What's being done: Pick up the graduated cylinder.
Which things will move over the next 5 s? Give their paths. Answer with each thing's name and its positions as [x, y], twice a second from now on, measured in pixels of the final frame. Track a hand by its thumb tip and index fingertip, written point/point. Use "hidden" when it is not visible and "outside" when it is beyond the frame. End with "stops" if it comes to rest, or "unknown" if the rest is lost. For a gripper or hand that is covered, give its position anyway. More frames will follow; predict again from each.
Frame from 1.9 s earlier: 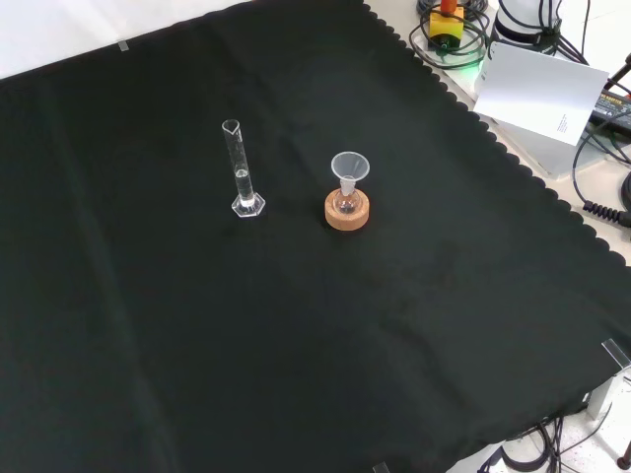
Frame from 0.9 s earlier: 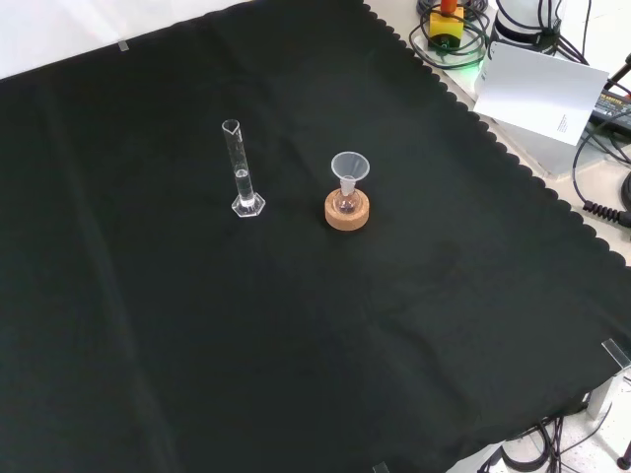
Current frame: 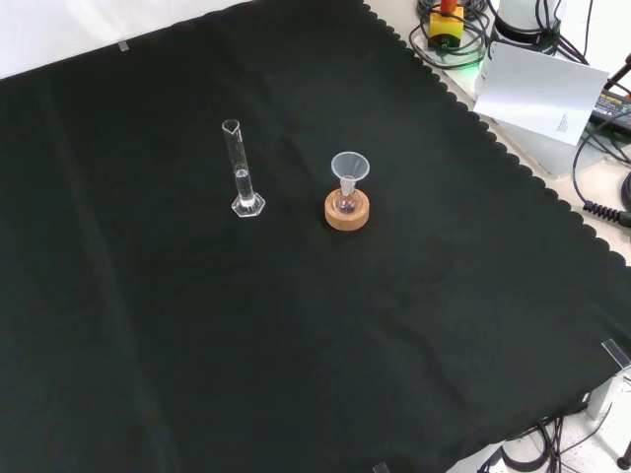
five-fingered robot hand: outside [254, 47]/[187, 30] [246, 65]/[181, 46] [248, 85]/[184, 71] [257, 103]/[193, 91] [268, 122]/[204, 110] [271, 138]/[209, 129] [269, 149]/[208, 144] [266, 156]/[206, 152] [264, 159]/[205, 155] [263, 162]/[207, 160]

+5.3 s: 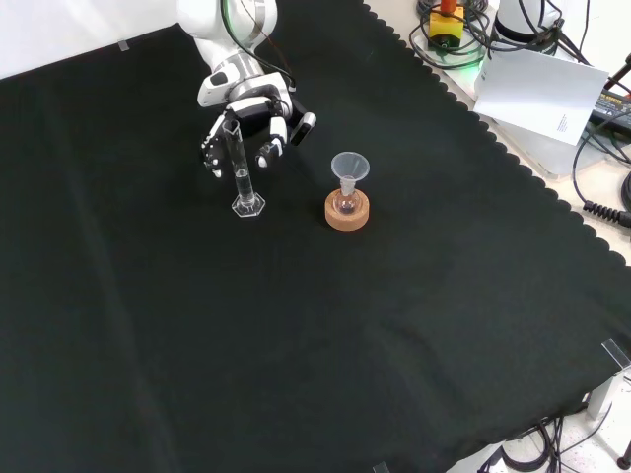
glass graduated cylinder: [241, 170] [241, 170] [241, 170] [241, 170] [240, 170] [240, 170] [240, 169] [240, 165] [241, 154] [241, 143] [257, 123]
five-fingered robot hand: [262, 164]/[208, 163] [263, 169]/[210, 171] [261, 171]/[211, 174] [260, 169]/[212, 173] [257, 171]/[216, 175] [253, 172]/[220, 176] [250, 173]/[223, 177] [250, 173]/[226, 174] [252, 163]/[228, 165] [254, 152]/[229, 156] [271, 132]/[242, 133]

